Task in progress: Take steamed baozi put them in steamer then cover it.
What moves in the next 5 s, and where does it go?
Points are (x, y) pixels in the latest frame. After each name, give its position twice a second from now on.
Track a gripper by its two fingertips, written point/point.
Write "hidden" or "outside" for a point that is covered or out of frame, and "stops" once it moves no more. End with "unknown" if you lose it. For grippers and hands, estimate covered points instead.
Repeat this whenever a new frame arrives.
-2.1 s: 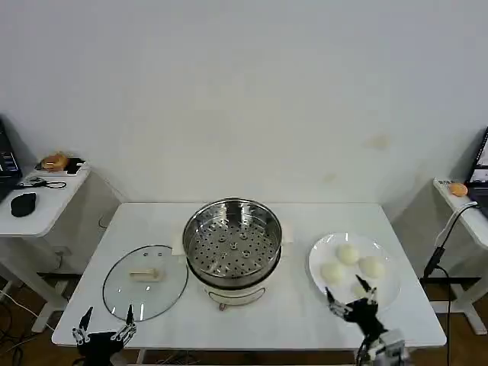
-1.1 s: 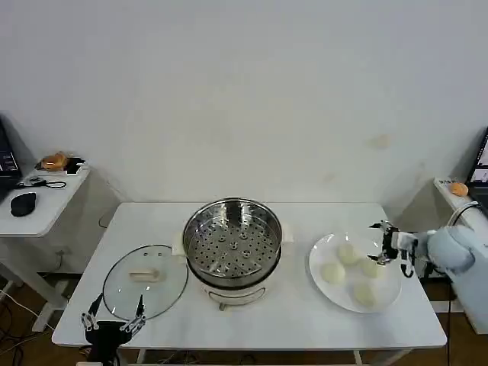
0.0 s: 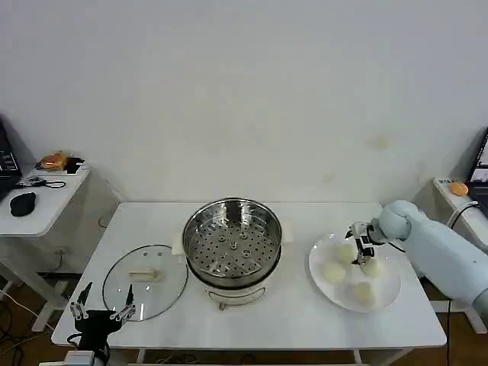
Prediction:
white baozi: (346, 254) (347, 252) (348, 251) (339, 223) (301, 186) (240, 201) (228, 214) (226, 221) stops
robot's left gripper: (97, 280)/(132, 282) (96, 279)/(131, 281) (97, 279)/(132, 281) (100, 279)/(134, 282) (96, 275)/(131, 277) (89, 270)/(125, 273) (85, 270)/(121, 272) (86, 270)/(122, 272) (86, 270)/(122, 272) (89, 268)/(124, 271) (98, 264)/(132, 268)
robot's right gripper: (348, 265)/(343, 243) (348, 265)/(344, 247) (352, 262)/(347, 245) (344, 237)/(339, 220) (295, 197)/(288, 179) (241, 213)/(229, 198) (233, 225)/(218, 214) (234, 231)/(215, 221) (237, 224)/(215, 213) (263, 209)/(243, 192) (339, 239)/(325, 216)

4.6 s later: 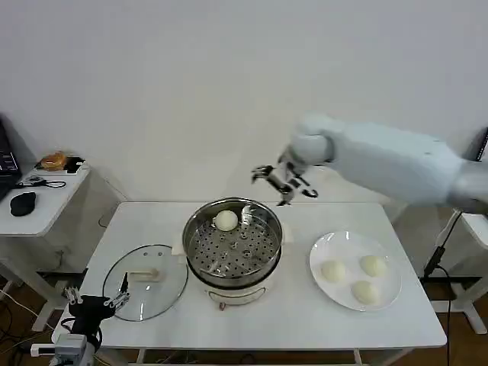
white baozi: (332, 270) (332, 270) (332, 270) (332, 270) (333, 269) (334, 261) (336, 254) (332, 233) (283, 201) (226, 215) (215, 230)
robot's left gripper: (90, 267)/(126, 270) (100, 264)/(133, 268) (99, 265)/(133, 269) (97, 264)/(131, 268) (94, 263)/(128, 267) (92, 263)/(126, 267) (91, 262)/(125, 266) (90, 260)/(125, 265) (90, 259)/(124, 264) (81, 259)/(117, 264) (79, 259)/(114, 263)
robot's right gripper: (279, 210)/(260, 191) (346, 248)/(333, 225) (353, 274)/(343, 250) (346, 282)/(338, 259) (335, 285)/(328, 263) (332, 282)/(326, 264) (334, 276)/(329, 259) (329, 245)/(324, 226) (278, 214)/(273, 194) (225, 230)/(221, 209) (210, 248)/(207, 229)

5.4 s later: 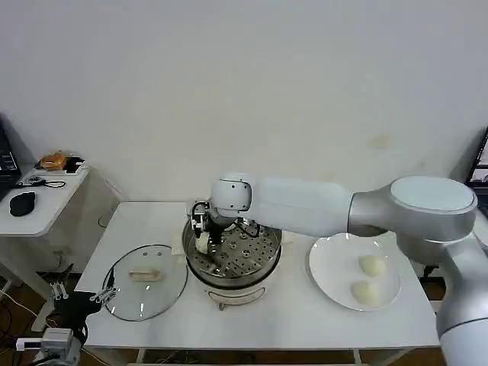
white baozi: (365, 291) (365, 291) (365, 291) (365, 291) (365, 291) (365, 291) (366, 291) (367, 291) (367, 290) (359, 257) (328, 215)
robot's left gripper: (77, 261)/(113, 265) (78, 262)/(114, 266) (84, 261)/(119, 265) (94, 261)/(128, 266) (98, 265)/(132, 270) (100, 270)/(133, 274) (96, 271)/(128, 275) (96, 270)/(129, 275) (96, 270)/(129, 275) (94, 265)/(127, 270) (92, 262)/(125, 268)
robot's right gripper: (204, 256)/(202, 236) (204, 253)/(202, 229) (244, 236)/(240, 210) (318, 245)/(311, 218) (366, 276)/(358, 249) (377, 302)/(369, 275) (371, 303)/(364, 278) (368, 304)/(363, 284) (369, 303)/(364, 284) (363, 276)/(359, 257) (333, 221)/(329, 202)

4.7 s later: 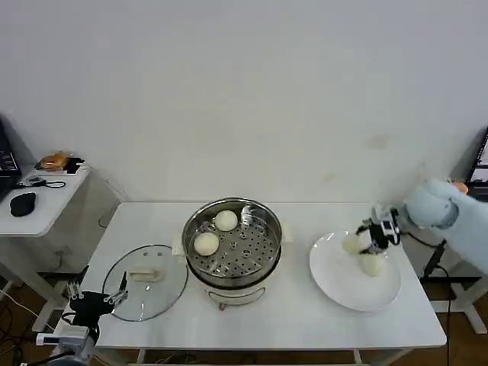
white baozi: (355, 243) (310, 197) (247, 214) (231, 250) (228, 262) stops
robot's left gripper: (93, 264)/(126, 269) (89, 262)/(123, 267) (80, 264)/(114, 268) (75, 265)/(110, 269) (73, 266)/(109, 269) (73, 265)/(108, 268) (78, 262)/(113, 266) (90, 259)/(124, 264) (87, 260)/(121, 265) (77, 257)/(112, 262) (71, 257)/(106, 261)
robot's right gripper: (356, 254)/(353, 235) (308, 209)/(304, 189) (251, 227)/(241, 209) (238, 262)/(224, 246) (240, 274)/(219, 256) (240, 263)/(220, 244) (271, 234)/(259, 210) (341, 246)/(335, 221) (375, 271)/(369, 247) (381, 280)/(376, 257) (373, 277)/(369, 254)

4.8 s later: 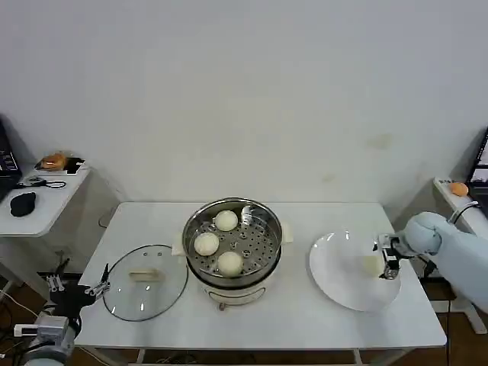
white baozi: (373, 265) (371, 255) (368, 246) (341, 217) (284, 207) (251, 220) (249, 230) (249, 235) stops
robot's left gripper: (73, 256)/(108, 261) (71, 257)/(105, 261) (69, 254)/(104, 259) (71, 247)/(106, 250) (81, 249)/(114, 250) (83, 250)/(116, 250) (81, 249)/(115, 250) (80, 249)/(113, 250) (79, 249)/(113, 250) (86, 251)/(119, 253) (94, 258)/(127, 262)
robot's right gripper: (376, 278)/(372, 255) (372, 276)/(368, 259) (374, 270)/(371, 252) (338, 231)/(336, 211) (280, 221)/(278, 200) (250, 236)/(248, 215) (246, 245)/(246, 225) (248, 248)/(247, 224) (246, 236)/(246, 210) (236, 216)/(247, 190) (280, 209)/(304, 193)

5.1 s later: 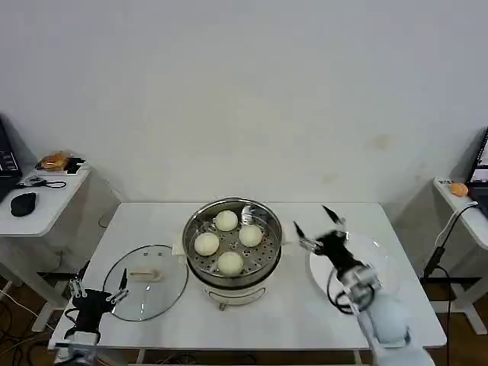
glass lid with cream handle: (146, 283) (146, 283) (146, 283) (146, 283) (144, 282) (139, 280) (133, 278) (119, 272) (96, 252) (127, 233) (160, 228)
robot's left gripper: (95, 259)/(128, 265) (114, 263)/(133, 278) (134, 272)/(141, 288) (139, 266)/(143, 282) (143, 257)/(147, 272) (145, 261)/(145, 261) (143, 260)/(143, 260) (127, 254)/(127, 254) (90, 231)/(90, 231) (118, 208)/(118, 208) (175, 202)/(175, 202)
robot's right gripper: (295, 217)/(321, 204) (357, 245)/(387, 239) (380, 259)/(413, 256) (385, 267)/(419, 265) (384, 272)/(417, 270) (381, 273)/(414, 272) (376, 273)/(408, 271) (369, 274)/(401, 270) (365, 277)/(396, 272) (359, 281)/(390, 276) (354, 283)/(383, 278)

